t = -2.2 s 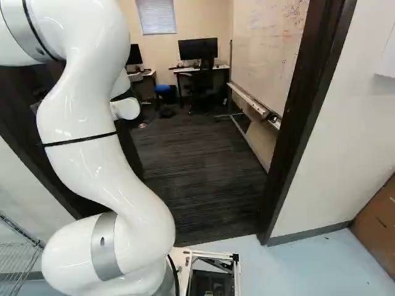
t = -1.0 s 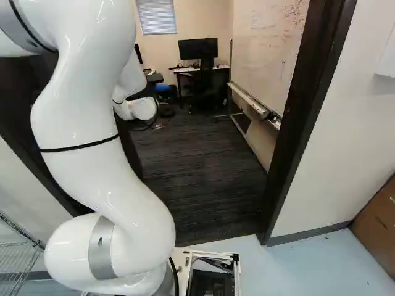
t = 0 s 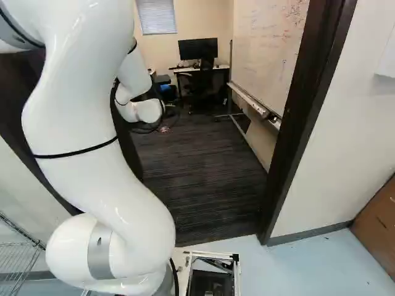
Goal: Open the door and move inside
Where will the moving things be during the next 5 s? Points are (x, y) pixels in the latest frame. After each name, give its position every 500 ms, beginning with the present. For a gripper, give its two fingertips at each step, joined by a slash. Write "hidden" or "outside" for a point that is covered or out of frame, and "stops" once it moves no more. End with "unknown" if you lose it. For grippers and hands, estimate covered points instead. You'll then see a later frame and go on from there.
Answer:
black robot gripper: (138, 101)/(178, 100) (141, 104)/(183, 103) (143, 113)/(188, 112) (145, 126)/(193, 125) (145, 135)/(196, 134) (145, 140)/(197, 139) stops

